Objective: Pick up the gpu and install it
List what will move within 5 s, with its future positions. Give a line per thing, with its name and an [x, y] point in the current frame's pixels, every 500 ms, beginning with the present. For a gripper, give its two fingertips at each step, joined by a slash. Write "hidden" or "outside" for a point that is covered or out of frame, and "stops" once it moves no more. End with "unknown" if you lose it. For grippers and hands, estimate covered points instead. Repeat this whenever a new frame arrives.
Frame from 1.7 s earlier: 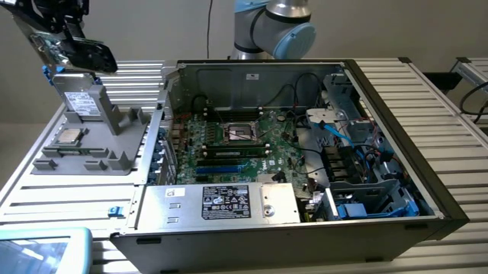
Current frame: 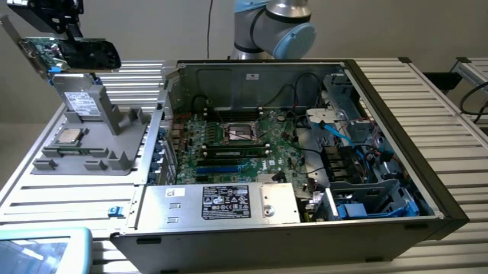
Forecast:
green graphics card with black cooler: [70, 55] [75, 55] [79, 56] [84, 56] [89, 57] [94, 57] [99, 58] [105, 58] [111, 59] [117, 61] [124, 62]
gripper: [78, 45]/[72, 50] [80, 45]/[75, 50] [87, 46]/[82, 51] [92, 47]/[88, 52] [97, 47]/[93, 52] [102, 47]/[98, 53] [107, 48]/[103, 53] [112, 49]/[109, 54] [117, 50]/[114, 55] [123, 51]/[120, 56] [130, 53]/[127, 59]

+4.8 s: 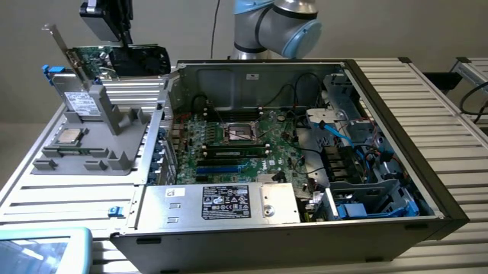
green graphics card with black cooler: [120, 62] [130, 64] [140, 66] [150, 68] [161, 69] [173, 71] [185, 73] [197, 74] [206, 76] [211, 77] [214, 78]
gripper: [127, 52]/[124, 58] [136, 54]/[133, 60] [146, 56]/[144, 62] [158, 58]/[156, 64] [169, 59]/[167, 65] [181, 61]/[179, 67] [193, 63]/[191, 69] [205, 64]/[204, 71] [213, 66]/[213, 72] [218, 68]/[218, 74] [220, 68]/[220, 74]

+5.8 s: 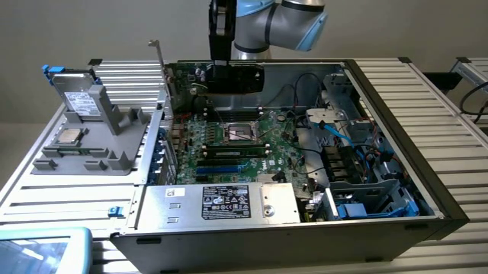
green graphics card with black cooler: [215, 78] [215, 79] [215, 79] [215, 80] [215, 81] [215, 83] [215, 86] [215, 90] [216, 97] [216, 104] [217, 111]
gripper: [221, 68]/[221, 75] [221, 68]/[221, 75] [221, 68]/[221, 75] [221, 70]/[221, 76] [221, 72]/[221, 78] [221, 73]/[221, 80] [221, 75]/[221, 82] [222, 81]/[221, 87] [222, 87]/[221, 94] [222, 95]/[222, 102] [223, 102]/[222, 109]

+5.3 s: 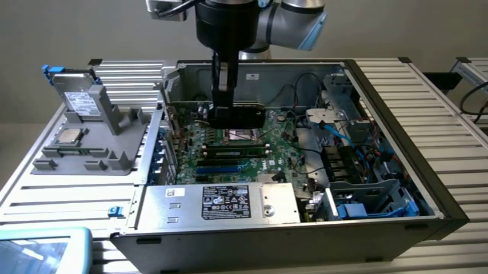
green graphics card with black cooler: [217, 115] [219, 121] [221, 128] [222, 133] [222, 135] [220, 137] [218, 139] stops
gripper: [224, 106]/[223, 114] [226, 114]/[225, 121] [229, 121]/[228, 128] [229, 125]/[229, 132] [229, 127]/[229, 135] [227, 129]/[227, 137] [227, 131]/[226, 139] stops

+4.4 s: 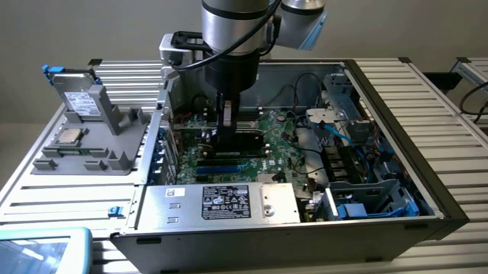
green graphics card with black cooler: [217, 140] [217, 141] [217, 142] [216, 144] [215, 147] [214, 149] [213, 150] [213, 151] stops
gripper: [225, 132]/[225, 139] [225, 133]/[225, 140] [225, 133]/[225, 141] [225, 136]/[225, 143] [224, 139]/[223, 147] [223, 141]/[223, 149] [222, 144]/[222, 151] [222, 145]/[221, 152] [221, 146]/[221, 153] stops

